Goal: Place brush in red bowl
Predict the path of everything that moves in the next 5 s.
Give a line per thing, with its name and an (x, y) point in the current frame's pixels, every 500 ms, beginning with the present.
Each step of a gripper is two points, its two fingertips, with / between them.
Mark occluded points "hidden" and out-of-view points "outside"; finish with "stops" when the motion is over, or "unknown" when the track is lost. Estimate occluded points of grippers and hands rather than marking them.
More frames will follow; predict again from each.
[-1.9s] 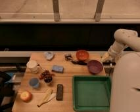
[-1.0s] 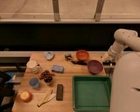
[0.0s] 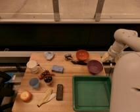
robot's right gripper: (103, 61)/(116, 62) (102, 61)/(115, 61) (90, 59)/(102, 55) (78, 56)/(88, 50) (76, 56)/(86, 50) (70, 60)/(79, 54) (69, 63)/(77, 57) (68, 63)/(75, 57) (67, 63)/(75, 57) (66, 63)/(74, 57) (66, 64)/(73, 57)

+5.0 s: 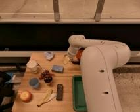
black-handled dish brush: (76, 61) (76, 61) (76, 61) (76, 61) (76, 61) (75, 61) (73, 60) (72, 57) (72, 53) (76, 51) (84, 53)
robot's right gripper: (66, 64)/(73, 57) (66, 63)/(73, 57) (68, 63)/(75, 57) (68, 64)/(75, 58) (69, 63)/(73, 60) (71, 62)/(71, 61) (69, 61)/(69, 61) (68, 58)/(69, 57) (68, 53)/(69, 52) (73, 51)/(73, 50) (82, 52)/(82, 52)

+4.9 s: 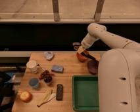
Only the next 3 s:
black-handled dish brush: (84, 52) (84, 56) (85, 58) (86, 59) (87, 60) (89, 60) (89, 61)
robot's right gripper: (80, 52)/(81, 51) (82, 55)/(83, 55) (83, 57)/(84, 57) (83, 60)/(87, 59) (82, 58)/(91, 56) (83, 57)/(92, 56) (84, 55)/(92, 53)

